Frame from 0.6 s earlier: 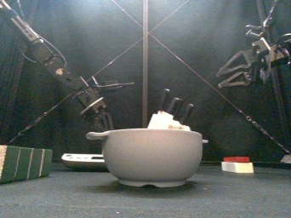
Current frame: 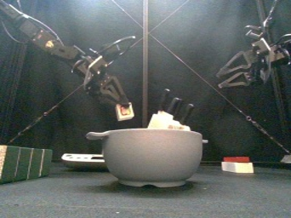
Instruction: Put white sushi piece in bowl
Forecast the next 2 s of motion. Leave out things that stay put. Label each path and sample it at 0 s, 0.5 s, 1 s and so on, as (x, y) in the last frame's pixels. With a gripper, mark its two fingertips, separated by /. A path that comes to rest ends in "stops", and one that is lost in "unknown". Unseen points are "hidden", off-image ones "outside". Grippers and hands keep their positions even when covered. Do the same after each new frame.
white sushi piece: (125, 112) (134, 102) (142, 117) hidden hidden
left gripper: (128, 107)/(122, 109) (138, 93)/(132, 99) (148, 108)/(141, 113) (150, 109)/(146, 125) (153, 105)/(150, 118)
right gripper: (216, 75)/(218, 86) (218, 71)/(221, 83) (219, 71)/(221, 83) (221, 71)/(224, 84) (216, 68)/(220, 81)

